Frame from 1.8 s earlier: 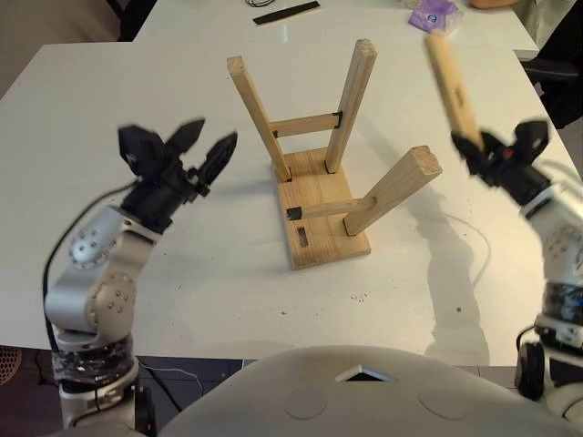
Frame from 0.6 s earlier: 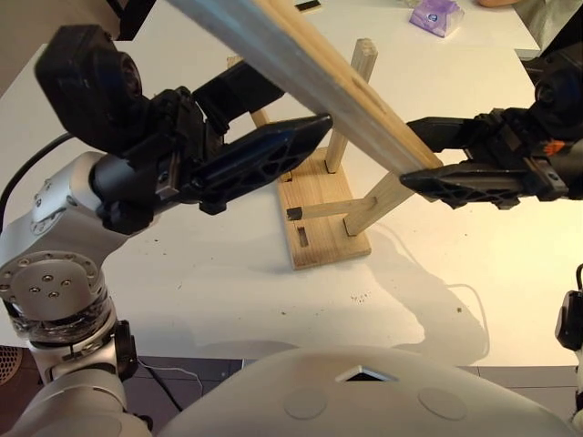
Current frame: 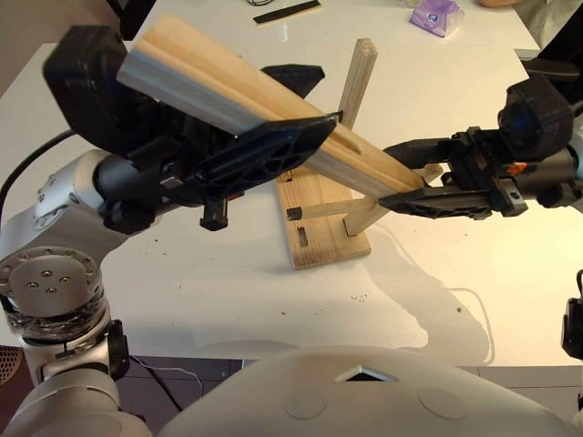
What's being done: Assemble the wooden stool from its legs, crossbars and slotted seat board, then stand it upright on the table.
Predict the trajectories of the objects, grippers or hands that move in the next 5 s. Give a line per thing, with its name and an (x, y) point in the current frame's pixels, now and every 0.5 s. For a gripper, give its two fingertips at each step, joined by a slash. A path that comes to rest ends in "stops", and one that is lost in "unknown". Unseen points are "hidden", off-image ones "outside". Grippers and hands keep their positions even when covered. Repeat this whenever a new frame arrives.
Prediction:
wooden stool leg: (278, 127) (248, 97) (224, 105) (215, 189) (237, 202) (259, 210) (273, 209) (281, 199) (289, 190) (293, 181) (292, 173)
wooden stool assembly: (328, 168) (328, 168) (328, 168) (328, 168) (334, 162) (337, 159) (337, 157) (336, 152) (336, 146) (333, 141) (328, 135)
left gripper: (323, 71)/(338, 118) (281, 28)/(291, 68) (248, 41)/(257, 74) (232, 163)/(247, 195) (251, 178)/(265, 208) (272, 186)/(284, 215) (286, 187)/(297, 215) (296, 180)/(306, 207) (306, 173)/(314, 199) (310, 165)/(318, 190) (308, 156)/(317, 181)
right gripper: (383, 150)/(378, 201) (405, 99)/(410, 143) (427, 67)/(433, 101) (447, 73)/(441, 94) (436, 78)/(430, 100) (428, 80)/(422, 104) (423, 82)/(416, 106) (417, 86)/(409, 112) (410, 91)/(402, 117) (387, 86)/(374, 108) (349, 72)/(328, 87)

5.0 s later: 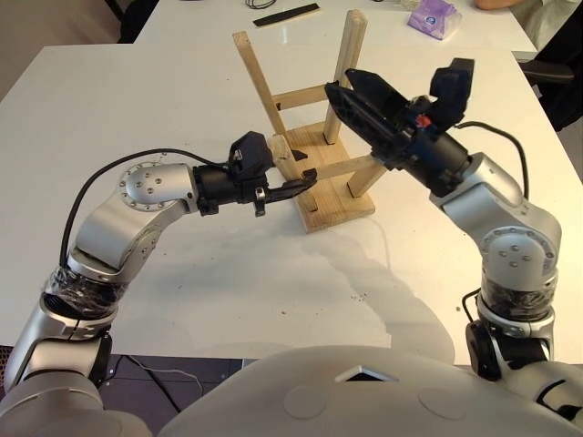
wooden stool leg: (292, 172) (291, 174) (285, 168) (284, 164) (286, 156) (275, 160) (271, 159) (267, 162) (265, 173) (263, 177) (263, 178)
wooden stool assembly: (328, 135) (326, 137) (315, 132) (310, 128) (308, 124) (299, 119) (300, 119) (299, 120) (303, 131) stops
left gripper: (308, 156)/(317, 180) (306, 159)/(314, 182) (297, 153)/(306, 176) (295, 147)/(306, 171) (296, 141)/(308, 162) (284, 145)/(295, 167) (281, 143)/(292, 166) (277, 148)/(289, 171) (275, 159)/(285, 184) (274, 163)/(283, 188) (273, 165)/(282, 190)
right gripper: (346, 71)/(325, 86) (325, 127)/(305, 140) (343, 67)/(320, 74) (320, 128)/(297, 145) (317, 127)/(298, 140) outside outside outside (364, 103)/(346, 117) (370, 126)/(353, 145) (367, 119)/(351, 137)

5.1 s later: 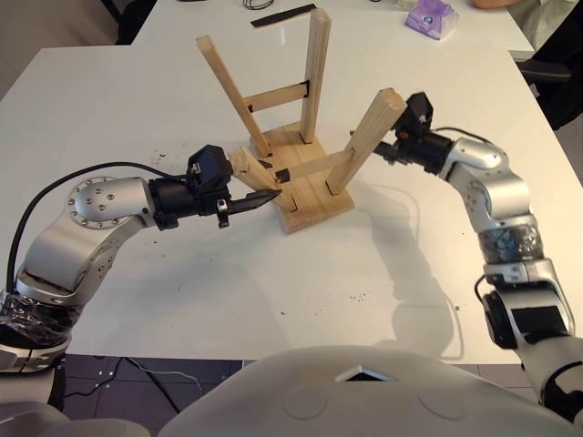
wooden stool leg: (262, 178) (270, 190) (287, 206) (297, 202) (306, 204) (308, 201) (308, 197) (306, 190) (307, 186) (302, 177) (292, 170)
wooden stool assembly: (303, 134) (331, 151) (361, 172) (367, 168) (369, 161) (366, 156) (362, 151) (356, 144) (353, 140) (343, 132) (325, 126)
left gripper: (272, 166)/(281, 191) (281, 177)/(286, 205) (300, 192)/(301, 222) (310, 189)/(312, 218) (318, 190)/(324, 220) (319, 188)/(327, 217) (318, 184)/(327, 212) (315, 176)/(326, 202) (315, 172)/(326, 197) (311, 163)/(322, 188) (300, 157)/(311, 181)
right gripper: (366, 116)/(350, 132) (338, 133)/(329, 157) (337, 180)/(335, 207) (345, 163)/(341, 190) (350, 125)/(343, 153) (369, 59)/(353, 75) (373, 23)/(355, 35) (315, 110)/(324, 149) (313, 95)/(322, 130) (302, 123)/(310, 158) (346, 59)/(338, 99)

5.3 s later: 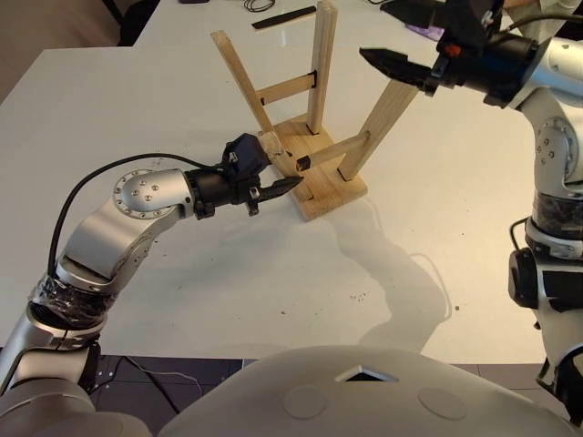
wooden stool leg: (285, 167) (284, 165) (288, 173) (292, 183) (295, 188) (294, 188) (277, 188) (275, 190) (299, 190) (314, 190) (314, 190)
wooden stool assembly: (313, 122) (318, 120) (334, 131) (351, 145) (355, 150) (353, 149) (344, 151) (343, 151) (353, 147) (359, 145) (359, 145)
left gripper: (292, 154)/(303, 178) (292, 152)/(302, 176) (295, 163)/(303, 187) (300, 174)/(306, 199) (303, 180)/(310, 205) (301, 180)/(312, 208) (287, 204)/(299, 236) (287, 219)/(300, 251) (307, 215)/(323, 247) (304, 196)/(322, 229) (304, 187)/(325, 221)
right gripper: (381, 6)/(360, 50) (379, 53)/(361, 83) (373, 104)/(361, 129) (371, 136)/(361, 164) (372, 145)/(363, 172) (371, 143)/(362, 170) (357, 141)/(348, 169) (386, 81)/(373, 114) (429, 0)/(406, 20) (365, 65)/(361, 100) (335, 116)/(342, 154)

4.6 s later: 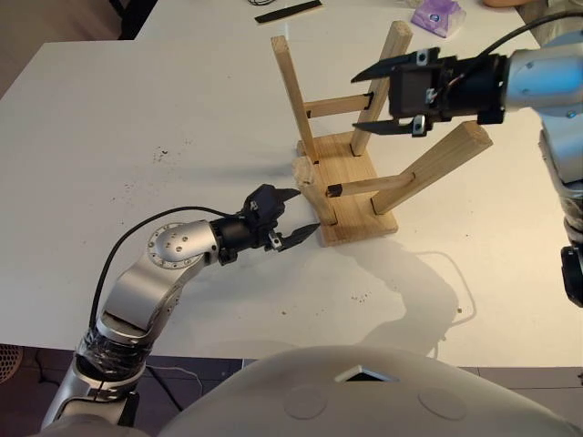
wooden stool leg: (314, 190) (314, 190) (320, 193) (320, 193) (317, 192) (303, 188) (289, 178) (281, 163) (290, 158) stops
wooden stool assembly: (359, 145) (359, 145) (363, 148) (363, 148) (360, 149) (349, 149) (343, 144) (339, 134) (341, 128) stops
left gripper: (302, 191)/(320, 224) (304, 186)/(326, 220) (312, 187)/(335, 219) (312, 189)/(334, 222) (291, 187)/(317, 221) (245, 148)/(287, 173) (234, 139)/(276, 164) (228, 127)/(270, 152) (197, 122)/(240, 129) outside outside
right gripper: (351, 81)/(353, 125) (332, 125)/(340, 161) (332, 155)/(342, 187) (345, 76)/(342, 114) (475, 26)/(449, 29) (443, 128)/(411, 145) (427, 128)/(394, 144) (417, 124)/(384, 139) (451, 107)/(416, 118) (444, 103)/(410, 116) (450, 118)/(417, 130)

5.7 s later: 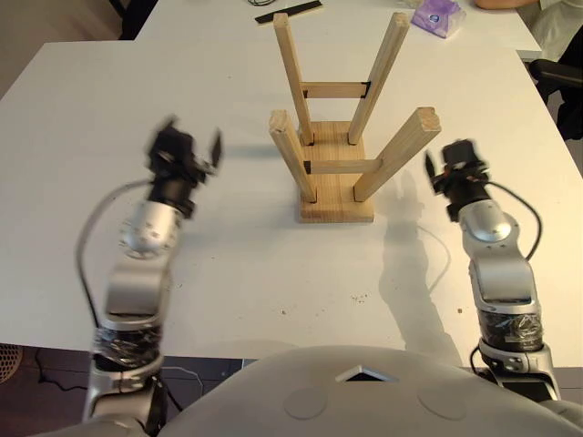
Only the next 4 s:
wooden stool leg: (292, 156) (279, 146) (266, 137) (219, 199) (180, 229) (182, 222) (182, 222) (184, 222) (188, 224)
wooden stool assembly: (343, 126) (343, 145) (342, 164) (312, 193) (286, 207) stops
left gripper: (174, 116)/(220, 129) (258, 137)/(295, 157) (342, 157)/(370, 186) (305, 183)/(331, 208) (281, 191)/(309, 210) (289, 182)/(314, 197) (284, 240)/(304, 257) (190, 232)/(211, 244) (195, 231)/(219, 246)
right gripper: (460, 139)/(426, 150) (431, 145)/(401, 162) (403, 150)/(375, 173) (404, 153)/(381, 174) (414, 172)/(396, 191) (397, 204)/(385, 227) (380, 217)/(371, 243) (382, 248)/(376, 275) (375, 267)/(372, 294)

